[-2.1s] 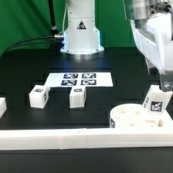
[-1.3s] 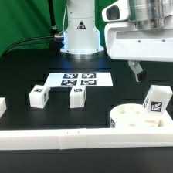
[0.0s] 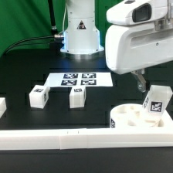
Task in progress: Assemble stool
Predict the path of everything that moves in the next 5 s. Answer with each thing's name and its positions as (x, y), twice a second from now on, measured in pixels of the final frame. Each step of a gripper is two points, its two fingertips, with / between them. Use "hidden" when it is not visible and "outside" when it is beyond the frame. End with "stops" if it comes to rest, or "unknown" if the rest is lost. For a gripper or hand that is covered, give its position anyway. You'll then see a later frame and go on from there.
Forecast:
white stool leg: (156, 103) (156, 103) (156, 103) (156, 104) (155, 104) (154, 105) (154, 106) (152, 107) (149, 107) (148, 105) (147, 105)
gripper: (148, 89)/outside (153, 94)/(167, 83) (154, 98)/(156, 85) (150, 105)/(151, 92) (149, 102)/(150, 95) (145, 102)/(153, 96) (142, 100)/(158, 97) (142, 99)/(159, 99) (141, 98)/(160, 100) (146, 96)/(160, 100) (150, 95)/(158, 101)

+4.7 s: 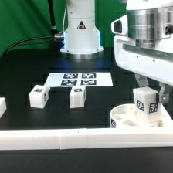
gripper: (148, 96)/(160, 101) (150, 95)/(159, 101) (151, 74)/(169, 81) (148, 75)/outside (133, 77)/(168, 76) (134, 80)/(167, 75) (143, 85)/(169, 77) (148, 92)/(160, 81) (151, 94)/(151, 82) (157, 100)/(146, 87) (153, 102)/(145, 91)

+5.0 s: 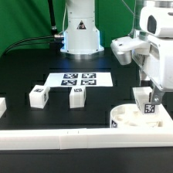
white stool leg: (147, 104) (145, 104) (146, 104) (147, 105) (149, 105) (150, 105) (152, 105) (155, 105) (157, 105) (150, 102) (139, 97)
round white stool seat: (134, 119) (134, 119) (134, 119) (134, 119) (134, 119) (134, 119) (134, 119) (134, 119) (133, 117) (128, 114) (122, 111)
gripper: (153, 102)/(145, 91) (149, 101)/(146, 94) (143, 100)/(150, 94) (140, 98)/(154, 95) (141, 96)/(159, 96) (143, 95)/(161, 98) (146, 94)/(161, 98) (154, 93)/(161, 99) (160, 92)/(162, 99) (167, 93)/(163, 98) outside/(166, 100)

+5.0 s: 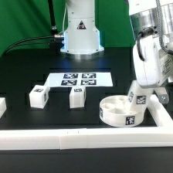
gripper: outside/(166, 100) (168, 66)/(166, 72) (167, 65)/(166, 71) (126, 59)/(137, 59) (122, 59)/(134, 60) (89, 61)/(106, 59) (84, 65)/(111, 62) (80, 68)/(111, 64) (63, 83)/(92, 81) (60, 85)/(88, 82) (60, 77)/(86, 79)

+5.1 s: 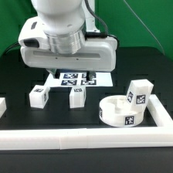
white stool leg: (78, 96) (78, 96) (78, 96) (78, 96) (78, 96) (78, 96) (77, 96) (76, 95) (77, 86) (75, 77) (75, 71)
gripper: (59, 78)/(86, 79) (58, 81)/(85, 83) (60, 81)/(86, 80) (62, 85)/(88, 84) (63, 91)/(89, 89) (65, 92)/(91, 90) (64, 98)/(89, 96) (69, 98)/(82, 97) (70, 83)/(83, 82) (69, 79)/(82, 78) (68, 74)/(82, 73)

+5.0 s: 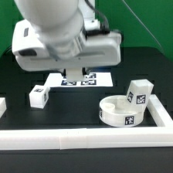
white stool leg: (75, 71) (72, 77) (72, 68) (76, 71) (89, 78) (100, 80) (102, 82) (102, 83) (105, 84) (106, 86) (106, 90)
gripper: (68, 74)/(82, 73) (64, 77)/(79, 76) (64, 65)/(80, 64) (71, 67)/(86, 66) (81, 73)/(97, 73) (91, 75)/(107, 74) (94, 78)/(109, 76) (96, 79)/(111, 77) (104, 80)/(119, 79) (98, 79)/(113, 78) (99, 85)/(114, 84)

